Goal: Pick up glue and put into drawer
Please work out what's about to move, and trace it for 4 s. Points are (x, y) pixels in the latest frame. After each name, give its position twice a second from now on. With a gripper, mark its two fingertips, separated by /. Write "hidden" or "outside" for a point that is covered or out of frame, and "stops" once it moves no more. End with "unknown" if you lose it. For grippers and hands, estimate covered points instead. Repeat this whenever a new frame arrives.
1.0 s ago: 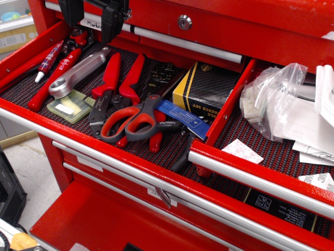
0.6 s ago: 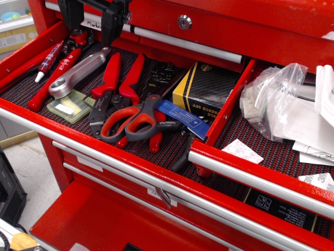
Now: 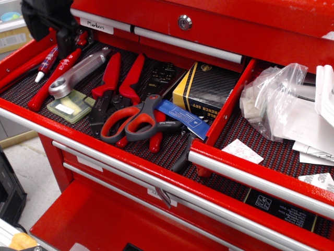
red and blue glue tube: (49, 60) (49, 60) (49, 60) (47, 59) (47, 61) (100, 24) (187, 6) (216, 69) (245, 132)
black robot gripper: (38, 41)/(63, 59) (32, 45)/(57, 63) (31, 50)/(55, 67) (38, 54)/(54, 65) (49, 61)/(53, 64) (103, 30)/(107, 34) (186, 17)/(192, 19) (220, 20)/(245, 28) (255, 24)/(297, 37)

